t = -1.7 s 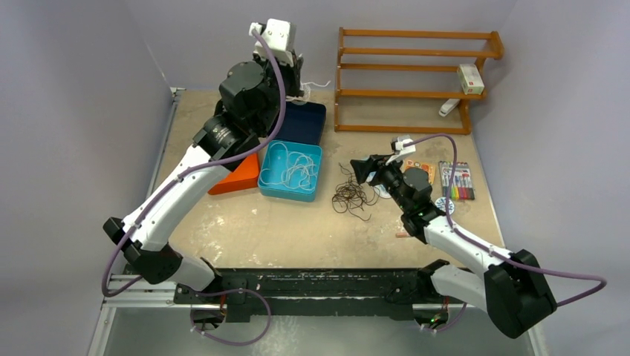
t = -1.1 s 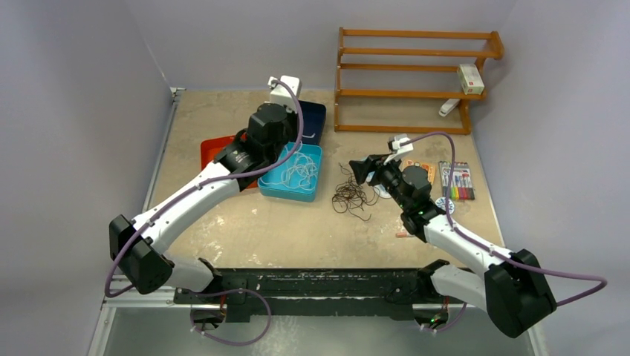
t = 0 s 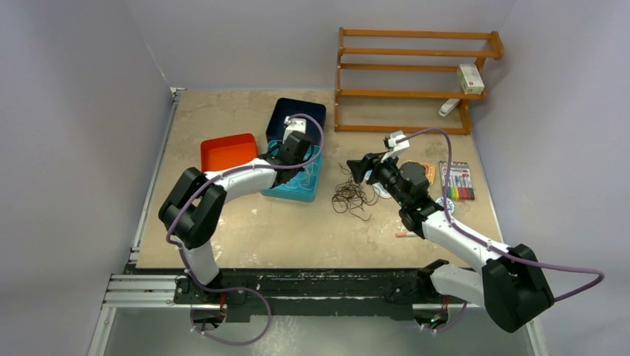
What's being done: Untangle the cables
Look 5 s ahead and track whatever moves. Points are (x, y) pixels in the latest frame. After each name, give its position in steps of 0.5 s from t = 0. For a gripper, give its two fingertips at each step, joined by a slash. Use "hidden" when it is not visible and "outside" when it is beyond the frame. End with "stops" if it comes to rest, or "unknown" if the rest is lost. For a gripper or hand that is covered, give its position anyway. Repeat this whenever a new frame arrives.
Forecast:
thin black cable: (350, 183) (350, 183) (350, 183) (350, 183) (350, 183) (350, 182) (348, 166) (347, 157) (341, 159) (339, 162) (338, 147)
robot's left gripper: (292, 160)/(293, 160) (288, 161)/(295, 162) (281, 150)/(294, 150) (279, 158)/(293, 158) (289, 158)/(301, 159) (290, 157)/(302, 158) (296, 152)/(309, 154) (312, 144)/(326, 148) (303, 144)/(318, 153) (287, 143)/(306, 155) (260, 152)/(281, 154)
robot's right gripper: (348, 160)/(365, 155) (348, 161)/(365, 155) (350, 159)/(367, 154) (350, 162)/(368, 159) (349, 178)/(364, 177) (353, 176)/(357, 176) (357, 153)/(357, 153) (360, 142)/(360, 142) (345, 140)/(345, 140) (340, 147)/(340, 147) (339, 130)/(339, 130)

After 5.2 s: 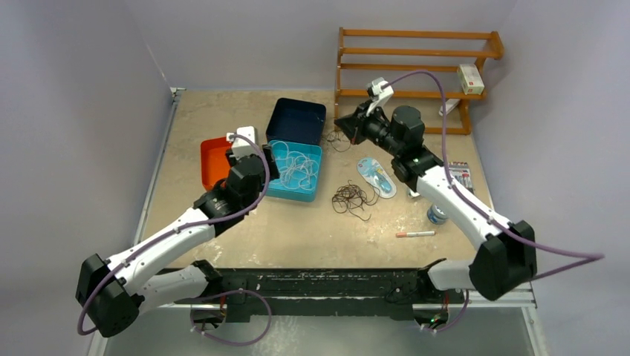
thin black cable: (338, 140) (326, 131) (315, 122) (304, 117) (299, 122) stops
robot's left gripper: (251, 158)/(272, 156) (233, 158)/(253, 153) (229, 153)/(249, 151) (230, 154)/(250, 151) (233, 152)/(253, 149) (254, 155)/(273, 154) (300, 168)/(316, 170) (329, 187)/(340, 192) (339, 191)/(349, 196) (341, 194)/(348, 198) (344, 195)/(345, 195)
robot's right gripper: (336, 120)/(336, 120) (319, 101)/(319, 101) (305, 96)/(305, 96) (299, 108)/(301, 107) (305, 110)/(313, 105) (332, 126)/(343, 122) (352, 164)/(364, 163) (356, 179)/(365, 180) stops

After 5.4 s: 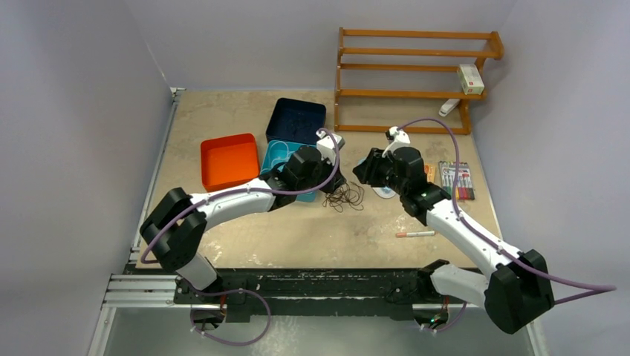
short brown cable: (343, 194) (338, 192) (338, 192) (340, 186) (341, 183) (342, 181) (344, 174) (347, 165) (361, 142) (366, 102) (366, 91)
robot's left gripper: (345, 180)/(346, 181) (343, 176)/(344, 176) (345, 174)/(346, 174) (336, 171)/(346, 176) (336, 171)/(346, 177) (345, 170)/(346, 171) (347, 160)/(348, 160) (353, 152)/(354, 153) (363, 134)/(364, 135) (364, 93)/(365, 94) (351, 70)/(352, 70)
robot's right gripper: (354, 169)/(363, 169) (351, 184)/(364, 181) (344, 183)/(353, 180) (348, 175)/(348, 175) (350, 173)/(350, 173) (351, 173)/(351, 173) (350, 170)/(361, 166) (343, 166)/(353, 163) (342, 171)/(348, 170) (346, 181)/(353, 181) (349, 184)/(357, 184)

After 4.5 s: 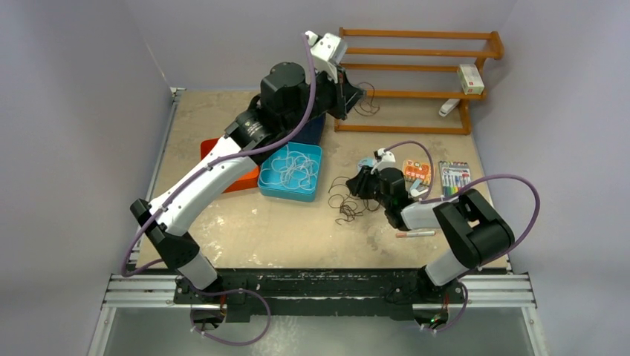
short brown cable: (366, 99) (366, 91) (307, 99) (254, 117) (229, 146) (227, 160) (229, 169) stops
robot's left gripper: (364, 91)/(365, 91) (349, 70)/(351, 71) (296, 85)/(297, 86) (241, 112)/(242, 112) (222, 136)/(223, 136) (221, 150)/(222, 149) (222, 157)/(230, 153) (227, 153)/(239, 147) (294, 155)/(307, 157) (330, 168)/(341, 174) (332, 181)/(342, 188)
robot's right gripper: (347, 181)/(353, 181) (349, 182)/(358, 182) (353, 167)/(365, 165) (353, 165)/(365, 162) (350, 166)/(363, 163) (350, 167)/(363, 164) (349, 168)/(362, 165) (350, 168)/(363, 165) (357, 175)/(371, 175) (358, 178)/(372, 179) (358, 180)/(372, 181)

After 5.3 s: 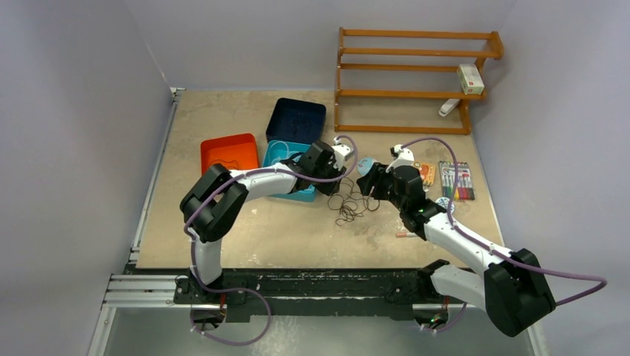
long brown cable: (347, 200) (348, 197) (349, 194) (350, 192) (347, 168) (342, 145) (339, 125) (329, 112) (313, 102) (290, 108) (267, 113)
thin black cable: (361, 204) (361, 201) (361, 199) (361, 197) (355, 183) (356, 178) (359, 177) (362, 178) (362, 179) (360, 182) (359, 186)
robot's left gripper: (334, 186)/(339, 190) (339, 182)/(340, 182) (346, 168)/(346, 169) (349, 170)/(350, 171) (352, 142)/(353, 143) (334, 113)/(335, 114) (321, 86)/(322, 87) (313, 60)/(315, 61) (293, 36)/(294, 36) (258, 25)/(260, 25) (240, 30)/(241, 30)
robot's right gripper: (358, 180)/(372, 181) (356, 186)/(371, 186) (352, 178)/(367, 178) (344, 171)/(358, 170) (344, 164)/(353, 163) (349, 172)/(356, 172) (354, 178)/(358, 179) (356, 186)/(360, 187) stops

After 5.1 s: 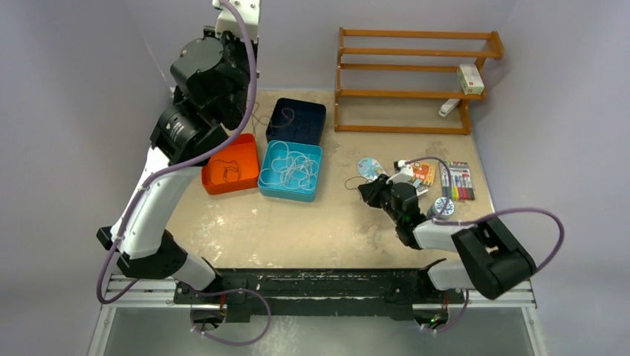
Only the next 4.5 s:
long brown cable: (264, 114) (244, 114) (225, 121) (218, 139) (223, 149) (226, 154) (228, 159) (228, 162) stops
thin black cable: (358, 187) (364, 195) (368, 200) stops
robot's left gripper: (237, 32)/(239, 32) (218, 48)/(219, 49) (196, 67)/(198, 67) (194, 86)/(195, 86) (198, 96)/(200, 96) (208, 108)/(209, 108) (224, 130)/(225, 130) (237, 144)/(238, 144) (243, 157)/(246, 157) (237, 146)/(246, 144)
robot's right gripper: (359, 185)/(362, 186) (359, 176)/(373, 177) stops

